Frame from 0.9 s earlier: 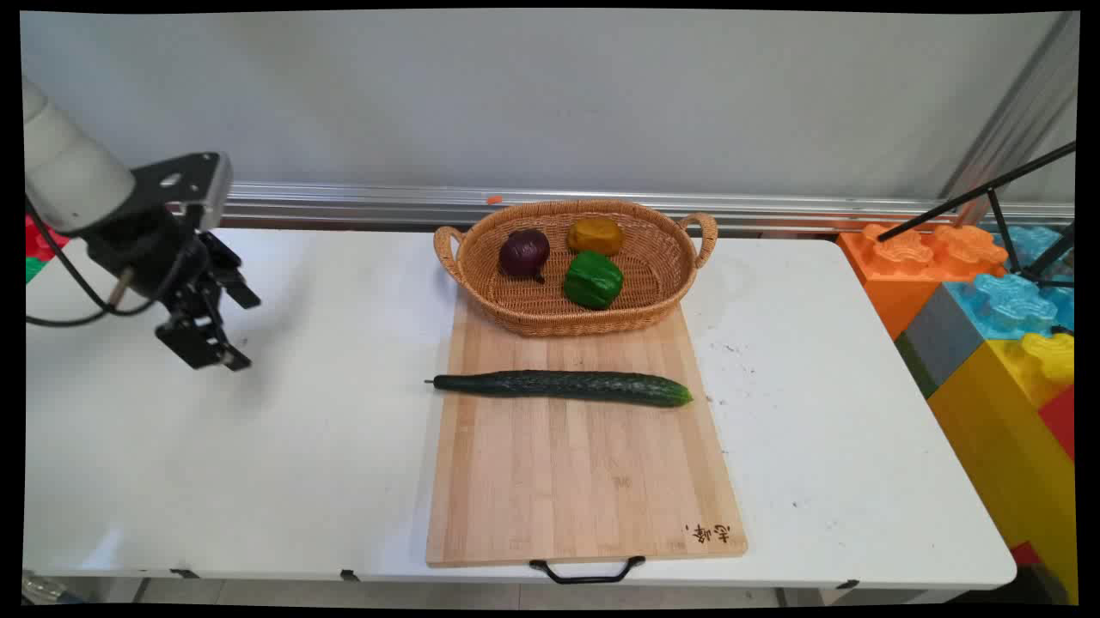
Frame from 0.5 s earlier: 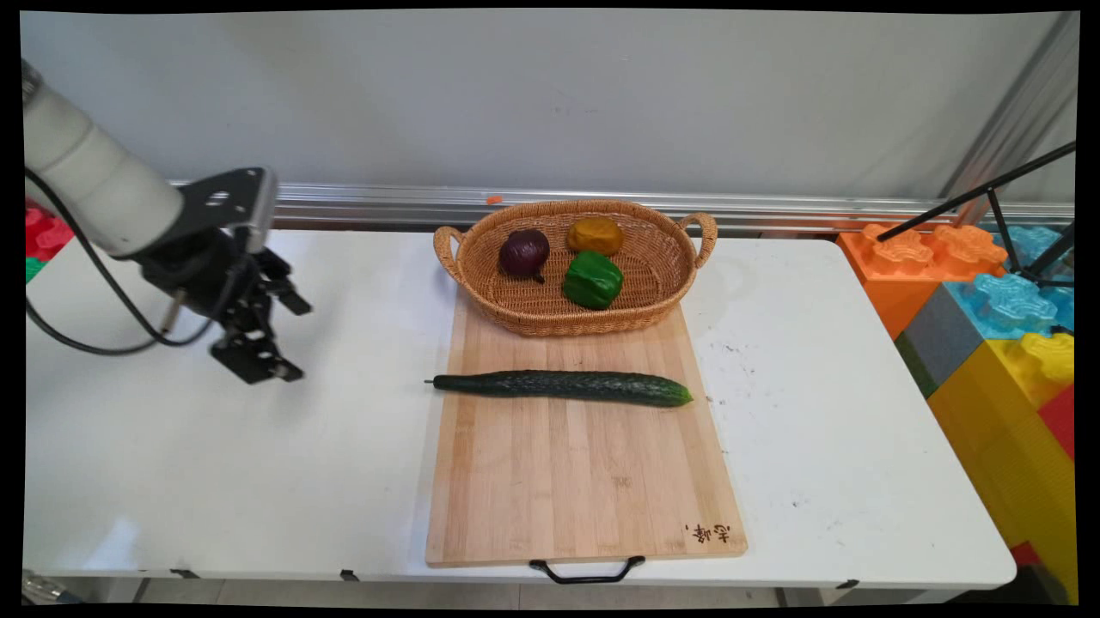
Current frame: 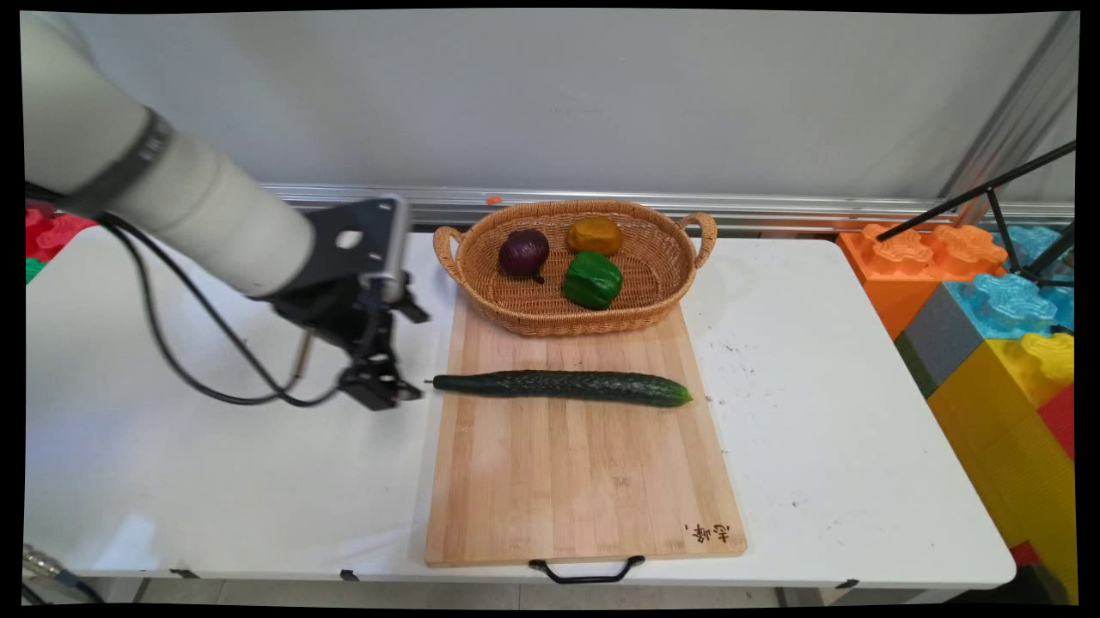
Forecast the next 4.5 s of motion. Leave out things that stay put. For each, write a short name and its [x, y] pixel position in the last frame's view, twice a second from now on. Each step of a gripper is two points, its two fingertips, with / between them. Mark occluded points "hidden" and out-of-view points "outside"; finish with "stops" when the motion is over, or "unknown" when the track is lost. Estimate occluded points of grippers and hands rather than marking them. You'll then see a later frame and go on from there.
green cucumber: [566, 386] [566, 386] [566, 386] [566, 386] [563, 382] [571, 363] [597, 321] [634, 262] [629, 261] [616, 279]
robot gripper: [418, 395]/[424, 318] [506, 401]/[511, 330] [539, 406]/[540, 341] [568, 411]/[564, 352] [575, 402]/[571, 363] [585, 382]/[582, 349] [609, 339]/[604, 308] [641, 278]/[635, 250] [636, 276]/[629, 249] [630, 288]/[620, 249]

